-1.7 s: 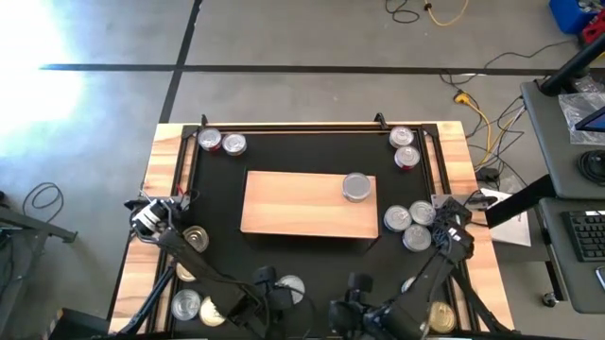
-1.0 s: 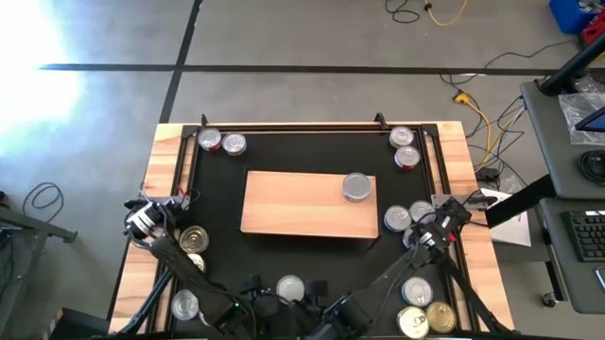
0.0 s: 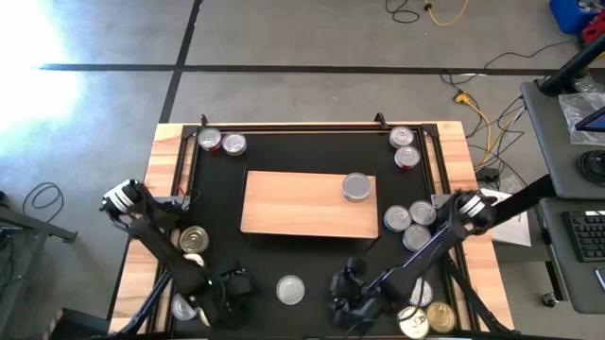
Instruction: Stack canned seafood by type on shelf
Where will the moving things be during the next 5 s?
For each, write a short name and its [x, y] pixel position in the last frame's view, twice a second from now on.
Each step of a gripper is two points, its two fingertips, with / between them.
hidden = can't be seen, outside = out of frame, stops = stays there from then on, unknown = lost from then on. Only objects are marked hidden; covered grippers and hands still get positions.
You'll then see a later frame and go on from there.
silver seafood can: [290, 289] [290, 289] [289, 287] [288, 285] [288, 284] [286, 282] [284, 280] [284, 281] [302, 290] [321, 295] [328, 294]
left gripper: [251, 297]/[250, 270] [262, 297]/[258, 271] [271, 298]/[268, 271] [276, 297]/[272, 270] [276, 297]/[272, 270] [274, 295]/[271, 269] [273, 295]/[269, 268] [275, 295]/[271, 270] [278, 297]/[275, 271] [284, 298]/[282, 271] [297, 298]/[296, 272]
right gripper: [331, 304]/[337, 280] [316, 302]/[320, 278] [299, 301]/[303, 276] [292, 299]/[296, 274] [291, 298]/[296, 273] [287, 296]/[292, 271] [285, 295]/[290, 269] [285, 295]/[290, 269] [302, 303]/[307, 277] [319, 307]/[325, 282] [327, 307]/[333, 281]

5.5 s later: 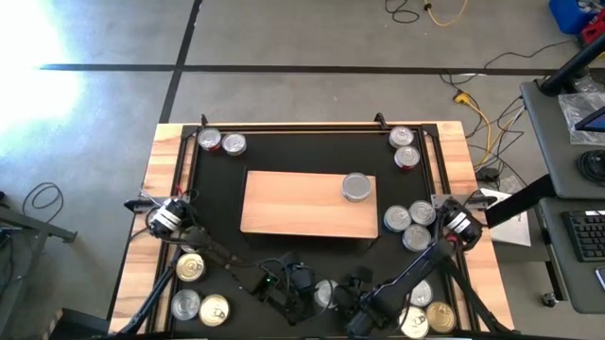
silver seafood can: [327, 294] [320, 295] [314, 296] [308, 294] [308, 300] [306, 304] [293, 299] [281, 290] [275, 285] stops
left gripper: [317, 303]/[316, 279] [314, 306]/[313, 282] [309, 308]/[309, 283] [304, 307]/[304, 283] [303, 310]/[303, 285] [299, 311]/[298, 286] [289, 307]/[286, 283] [275, 301]/[272, 276] [260, 297]/[256, 272] [254, 299]/[247, 274] [258, 297]/[248, 273]
right gripper: [327, 307]/[334, 281] [319, 309]/[326, 283] [312, 310]/[318, 283] [306, 308]/[311, 281] [306, 312]/[312, 286] [303, 316]/[309, 291] [291, 312]/[297, 286] [280, 304]/[285, 277] [283, 299]/[288, 273] [301, 301]/[306, 276] [310, 302]/[316, 279]

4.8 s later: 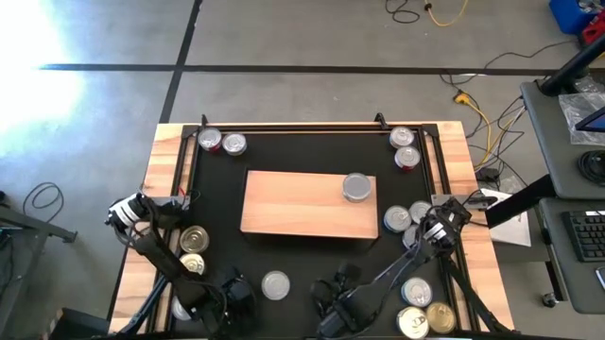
silver seafood can: [275, 285] [279, 280] [284, 275] [285, 276] [287, 297] [286, 298] [286, 298] [286, 298] [286, 298] [286, 298] [290, 295]
left gripper: [255, 299]/[247, 275] [262, 293]/[251, 271] [266, 291]/[253, 267] [266, 291]/[253, 267] [268, 286]/[254, 263] [257, 299]/[246, 275] [260, 303]/[248, 280] [261, 303]/[249, 280] [264, 304]/[253, 280] [268, 304]/[257, 280] [272, 301]/[262, 277]
right gripper: [312, 302]/[318, 280] [305, 300]/[312, 277] [285, 289]/[296, 264] [283, 289]/[293, 264] [286, 310]/[297, 286] [293, 311]/[299, 286] [310, 311]/[313, 287] [319, 311]/[324, 286] [316, 309]/[320, 284] [313, 308]/[316, 282] [306, 306]/[309, 281]

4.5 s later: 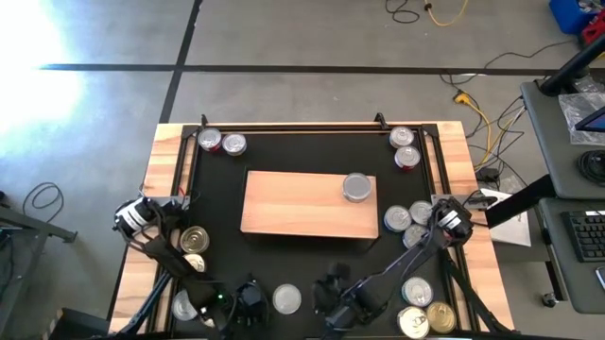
silver seafood can: [286, 298] [290, 295] [293, 291] [294, 289] [291, 291] [290, 292] [289, 290] [289, 288] [290, 292] [305, 276] [348, 227]
left gripper: [268, 304]/[257, 280] [272, 301]/[262, 277] [276, 298]/[268, 274] [280, 298]/[272, 273] [282, 299]/[275, 274] [282, 299]/[275, 274] [281, 299]/[275, 273] [280, 298]/[275, 272] [266, 296]/[261, 270] [268, 291]/[260, 266] [286, 276]/[283, 250]
right gripper: [313, 308]/[316, 282] [306, 306]/[309, 281] [299, 305]/[302, 280] [295, 303]/[301, 278] [291, 305]/[298, 279] [290, 306]/[297, 279] [289, 304]/[296, 277] [289, 302]/[295, 275] [290, 306]/[297, 279] [305, 292]/[311, 261] [345, 244]/[355, 213]

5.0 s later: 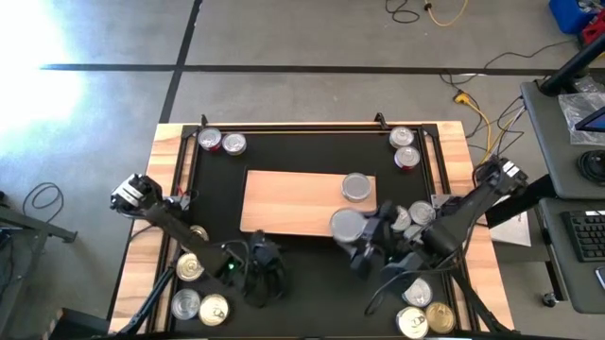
silver seafood can: [348, 227] [357, 208] [367, 189] [361, 185] stops
left gripper: [286, 276]/[283, 250] [295, 269]/[292, 244] [303, 263]/[301, 237] [319, 230]/[311, 212] [329, 208]/[322, 194] [335, 199]/[327, 189] [350, 190]/[343, 180] [365, 186]/[359, 174] [373, 191]/[369, 175] stops
right gripper: [345, 244]/[355, 213] [354, 224]/[364, 195] [364, 205]/[372, 176] [358, 201]/[366, 172] stops

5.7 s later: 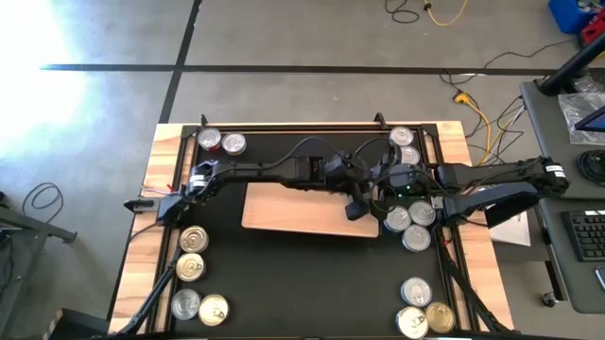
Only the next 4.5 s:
silver seafood can: [358, 185] [358, 185] [359, 186] [359, 186] [359, 186] [359, 186] [356, 180] [352, 173] stops
silver seafood can: hidden hidden hidden hidden hidden [358, 191] [355, 185] [351, 179] stops
left gripper: [371, 192]/[368, 173] [369, 191]/[366, 172] [369, 194]/[366, 174] [365, 191]/[363, 174] [361, 189]/[360, 174] [357, 187]/[356, 174] [324, 197]/[322, 183] [291, 207]/[288, 193] [290, 204]/[286, 191] [295, 204]/[292, 192]
right gripper: [359, 200]/[363, 170] [360, 201]/[364, 169] [376, 191]/[377, 162] [378, 209]/[380, 182] [380, 227]/[383, 201] [382, 246]/[386, 221] [378, 236]/[381, 211] [374, 226]/[377, 201] [385, 227]/[388, 203] [385, 226]/[388, 203]

